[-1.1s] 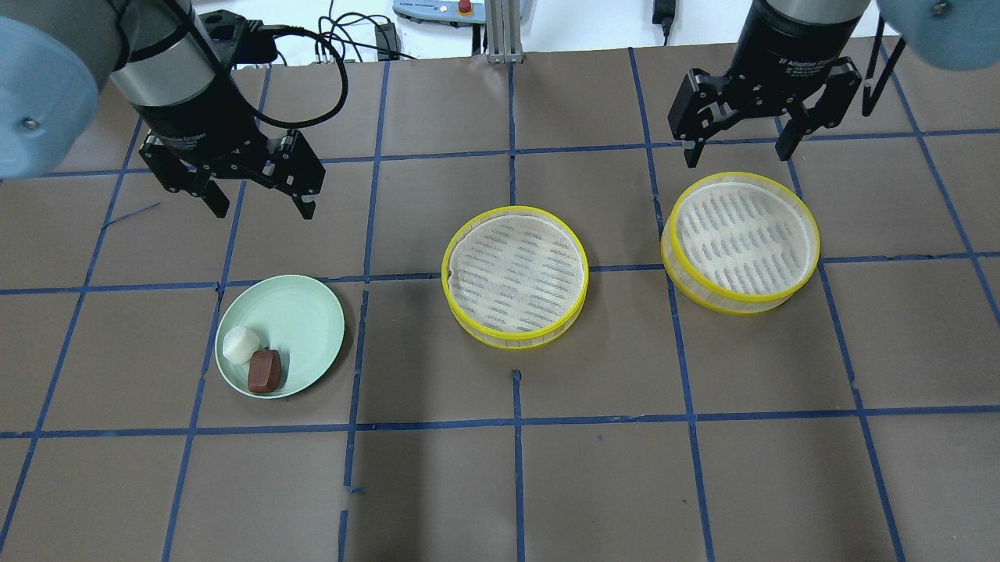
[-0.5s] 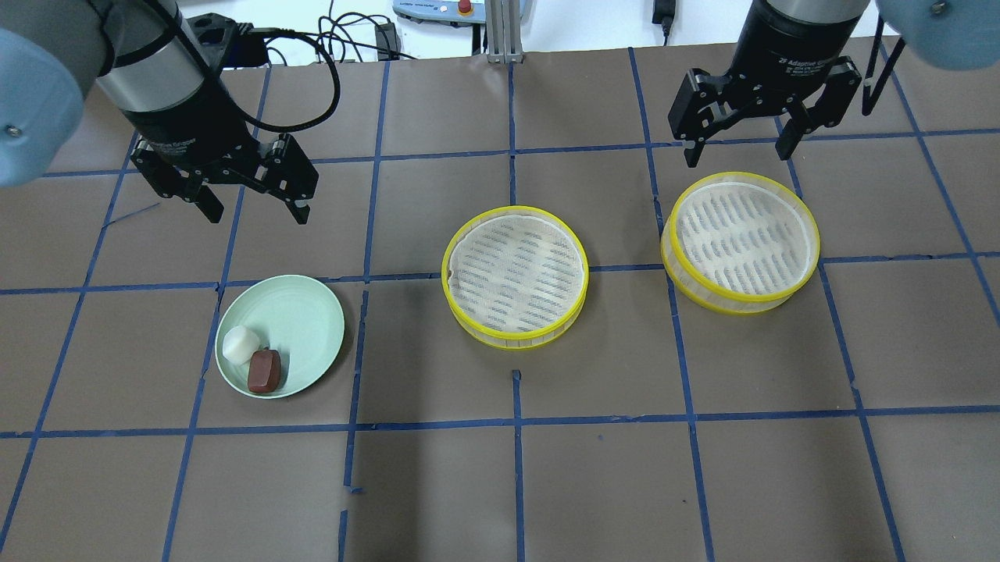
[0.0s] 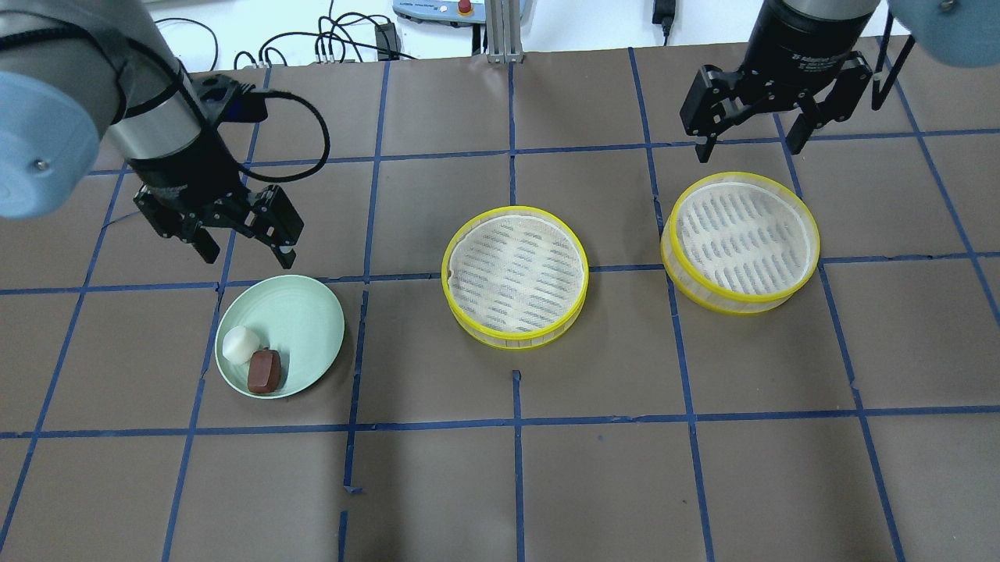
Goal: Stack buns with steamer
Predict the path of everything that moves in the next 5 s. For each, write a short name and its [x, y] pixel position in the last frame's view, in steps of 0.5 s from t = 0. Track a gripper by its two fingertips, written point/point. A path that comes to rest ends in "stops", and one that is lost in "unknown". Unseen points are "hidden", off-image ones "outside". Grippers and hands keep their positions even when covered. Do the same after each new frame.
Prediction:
white bun: [239, 343] [239, 343] [241, 341] [242, 339] [256, 300] [374, 274] [464, 270] [478, 283] [475, 295] stops
yellow-rimmed steamer tray: [741, 242] [741, 242] [741, 242] [741, 242] [741, 242] [740, 236] [725, 217] [697, 189] [655, 181] [587, 202] [536, 226]
robot's left gripper: [210, 299]/[271, 299] [226, 336]/[275, 335] [229, 341]/[265, 341] [241, 333]/[246, 333] [264, 288]/[268, 287] [401, 260]/[403, 258] [464, 266]/[469, 262] [448, 276]/[481, 248] [437, 278]/[473, 251] [326, 301]/[369, 300] [246, 350]/[286, 364]
robot's right gripper: [739, 160]/[817, 155] [788, 189]/[854, 183] [799, 205]/[858, 198] [785, 225]/[841, 218] [783, 237]/[824, 231] [799, 234]/[808, 233] [807, 209]/[812, 208] [771, 186]/[776, 186] [737, 181]/[743, 182] [657, 212]/[662, 213] [602, 238]/[607, 239]

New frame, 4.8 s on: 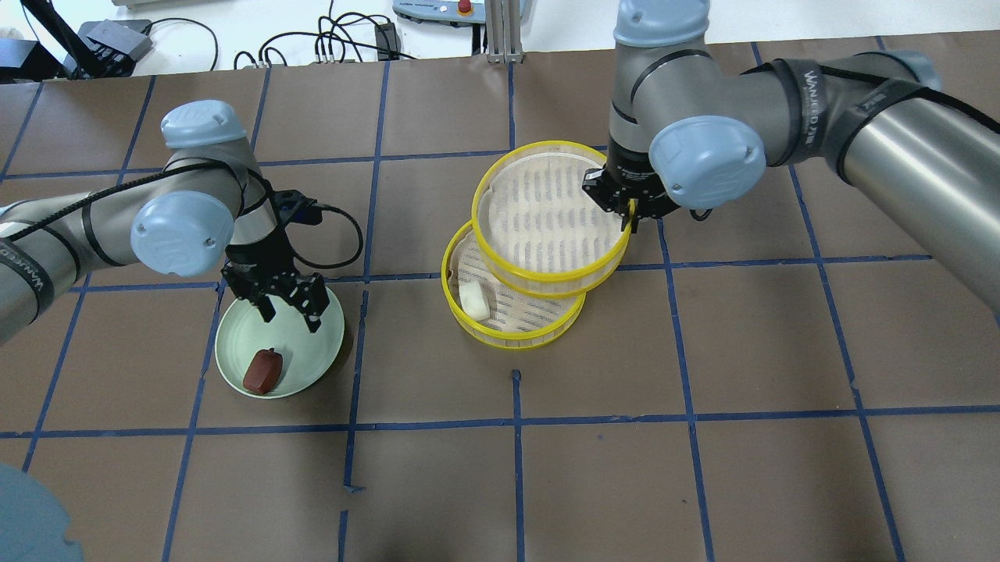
brown bun: [262, 370] [262, 370] [287, 347] [341, 311] [409, 252] [465, 205] [493, 214] [553, 233] stops
yellow-rimmed steamer tray: [550, 219] [517, 237] [513, 248] [514, 255] stops
robot's left gripper: [262, 331]/[304, 342] [248, 356]/[282, 368] [272, 347]/[280, 349] [345, 309]/[352, 307] [403, 241]/[407, 234] [458, 201]/[460, 193] [486, 211]/[489, 201] [479, 226]/[492, 186] [389, 275]/[435, 240] [305, 247]/[365, 239] [245, 214]/[323, 210]
robot's right gripper: [618, 230]/[624, 231] [591, 246]/[596, 247] [585, 262]/[590, 263] [585, 267]/[591, 268] [576, 241]/[621, 246] [654, 175]/[728, 178] [687, 150]/[773, 153] [676, 159]/[764, 164] [689, 165]/[779, 168] [694, 165]/[785, 166] [687, 155]/[776, 157]

